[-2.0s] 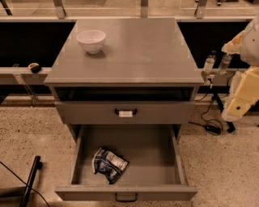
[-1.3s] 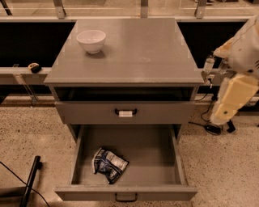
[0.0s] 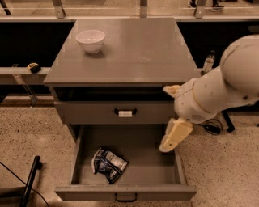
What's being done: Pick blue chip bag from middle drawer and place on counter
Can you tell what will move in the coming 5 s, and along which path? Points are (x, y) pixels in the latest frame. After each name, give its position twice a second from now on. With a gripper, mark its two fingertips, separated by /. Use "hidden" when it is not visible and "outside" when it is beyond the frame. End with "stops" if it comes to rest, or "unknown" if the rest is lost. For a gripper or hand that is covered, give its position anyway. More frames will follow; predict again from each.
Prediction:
blue chip bag: (110, 165) (110, 165) (110, 165) (110, 165) (110, 165) (110, 165) (110, 165) (110, 165) (109, 164) (109, 162) (110, 158)
grey drawer with plain black handle: (126, 165) (126, 165) (126, 165) (126, 165) (126, 165) (126, 165) (126, 165) (126, 165) (126, 164) (126, 163) (126, 160)
robot gripper with yellow fingers: (163, 89)/(163, 150) (137, 101)/(134, 158) (129, 101)/(127, 158) (117, 118)/(113, 170) (109, 131)/(104, 180) (109, 138)/(103, 184) (117, 146)/(108, 188) (115, 150)/(105, 190) (113, 151)/(105, 188) (114, 151)/(106, 184) (119, 145)/(108, 177)

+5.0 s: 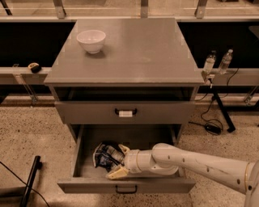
robot gripper with yellow fingers: (119, 145)/(108, 177) (118, 146)/(107, 182) (117, 146)/(107, 181) (115, 146)/(106, 177) (114, 146)/(106, 173) (113, 149)/(105, 171) (110, 153)/(104, 170) (108, 156)/(105, 165) (109, 156)/(107, 163) (110, 154)/(109, 162) (112, 152)/(113, 161)

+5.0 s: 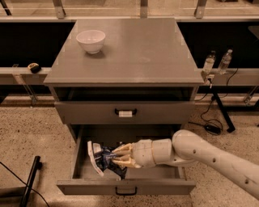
blue chip bag: (108, 158) (111, 154) (112, 150) (113, 144) (113, 131) (113, 121) (114, 118) (133, 86) (148, 63) (158, 52) (158, 51)
robot gripper with yellow fingers: (112, 152)/(113, 161) (116, 145)/(116, 154) (118, 141)/(118, 151) (119, 135)/(119, 144) (119, 121)/(121, 131) (119, 110)/(122, 121) (120, 106)/(122, 117) (136, 73)/(139, 83) (150, 51)/(151, 60) (159, 41)/(159, 48) (158, 40)/(158, 46)

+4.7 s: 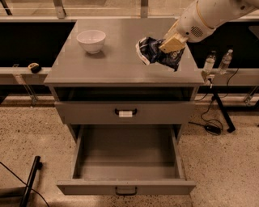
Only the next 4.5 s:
blue chip bag: (160, 53) (157, 50) (158, 46) (156, 44) (146, 43) (141, 42) (139, 42) (139, 42) (138, 42) (136, 47)
robot gripper with yellow fingers: (160, 42)/(160, 48) (158, 39)/(157, 45) (159, 36)/(158, 42) (157, 35)/(156, 41) (147, 38)/(146, 42) (142, 38)/(141, 42) (140, 38)/(139, 42) (141, 37)/(139, 43) (142, 34)/(138, 46) (144, 28)/(135, 52)

